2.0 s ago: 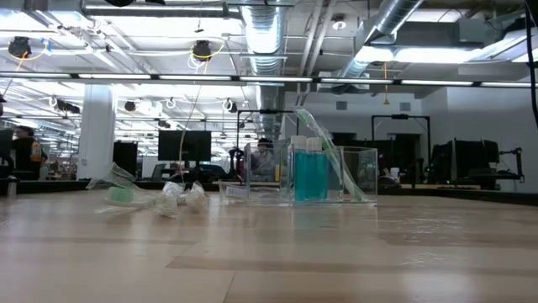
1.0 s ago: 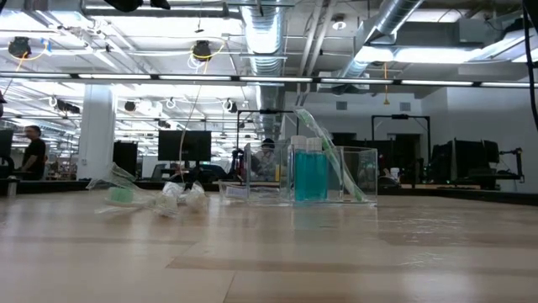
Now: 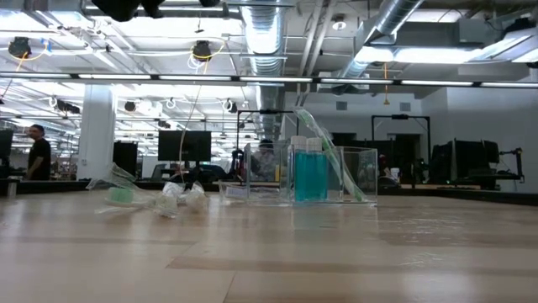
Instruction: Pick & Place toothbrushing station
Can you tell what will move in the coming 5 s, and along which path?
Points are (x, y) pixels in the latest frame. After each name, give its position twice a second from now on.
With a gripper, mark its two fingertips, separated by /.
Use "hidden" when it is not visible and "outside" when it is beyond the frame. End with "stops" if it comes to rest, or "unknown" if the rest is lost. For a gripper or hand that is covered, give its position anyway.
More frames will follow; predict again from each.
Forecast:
clear plastic organizer: (312, 175) (312, 175) (312, 175) (312, 175) (311, 175) (309, 175) (304, 175) (292, 175) stops
blue mouthwash bottle: (298, 169) (298, 169) (298, 169) (298, 169) (298, 169) (298, 169) (294, 169) (279, 168) stops
blue mouthwash bottle: (315, 170) (315, 170) (315, 170) (315, 170) (315, 170) (314, 170) (311, 170) (299, 170) stops
wrapped green toothbrush: (333, 157) (333, 157) (333, 157) (333, 157) (333, 156) (332, 156) (330, 156) (323, 155) stops
wrapped purple toothbrush: hidden hidden hidden hidden (374, 78) (355, 111) (337, 138) (324, 142) stops
robot's left gripper: outside outside outside outside outside (209, 0)/outside (209, 1)/outside (209, 2)/outside (209, 2)/outside (208, 6)/(206, 1) (212, 60)/(211, 54)
robot's right gripper: outside outside outside (388, 40)/(388, 40) (379, 67)/(379, 67) (366, 90)/(366, 90) (329, 117)/(329, 117) (317, 115)/(318, 116) (309, 104)/(327, 116) (324, 37)/(341, 54) outside

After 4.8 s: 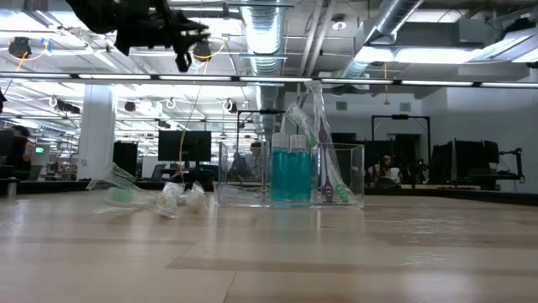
wrapped orange toothbrush: (170, 199) (170, 199) (170, 199) (170, 199) (170, 199) (170, 199) (170, 198) (155, 193) (187, 167) (211, 113) hidden
wrapped pale toothbrush: (196, 197) (196, 197) (196, 197) (196, 197) (196, 197) (196, 197) (196, 197) (196, 197) (196, 197) (208, 199) (208, 199)
robot's left gripper: (211, 34)/(209, 28) (209, 88)/(208, 76) (193, 137)/(196, 123) (173, 168)/(180, 156) (155, 182)/(162, 170) (173, 189)/(181, 176) (173, 195)/(180, 181) (178, 178)/(178, 177) (198, 132)/(198, 132) (204, 73)/(204, 73) (191, 1)/(191, 1)

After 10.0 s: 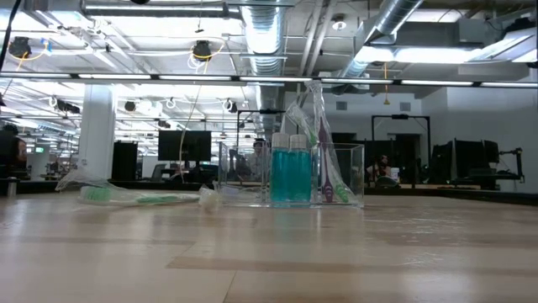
robot's left gripper: outside outside outside (224, 11)/(224, 10) outside (253, 16)/(249, 1) (273, 7)/outside outside outside outside outside
robot's right gripper: outside outside outside (358, 12)/(358, 12) outside outside (346, 4)/(346, 4) (334, 18)/(334, 18) (329, 2)/(329, 3) (328, 4)/(328, 4) (322, 2)/(322, 3)

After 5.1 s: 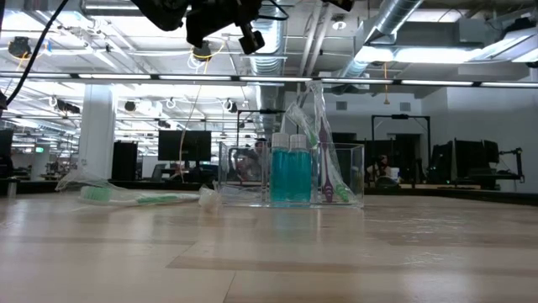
robot's right gripper: (323, 3)/(323, 3) (321, 4)/(321, 4) outside outside outside outside outside outside outside outside outside

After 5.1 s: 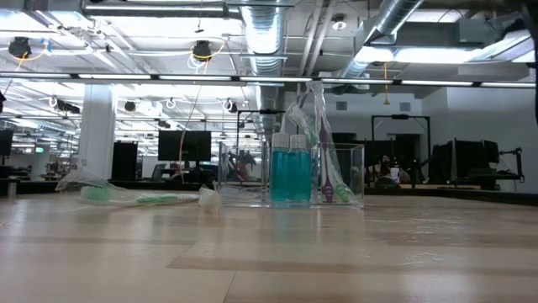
clear plastic organizer: (292, 175) (292, 175) (292, 175) (292, 175) (292, 175) (290, 175) (285, 175) (280, 175) stops
blue mouthwash bottle: (281, 168) (281, 168) (281, 168) (281, 168) (281, 168) (279, 168) (274, 168) stops
wrapped orange toothbrush: hidden hidden hidden (343, 17) (357, 75) (354, 104) (345, 124) (336, 145) stops
wrapped pale toothbrush: (208, 199) (208, 199) (208, 199) (208, 199) (208, 199) (206, 199) (198, 199) (191, 199) stops
robot's left gripper: outside outside outside outside outside outside outside outside outside outside (202, 12)/(201, 4)
robot's right gripper: outside outside outside outside (352, 61)/(353, 62) (346, 87)/(347, 87) (328, 116)/(328, 117) (322, 100)/(328, 107) (314, 84)/(331, 110) (321, 64)/(337, 90) outside

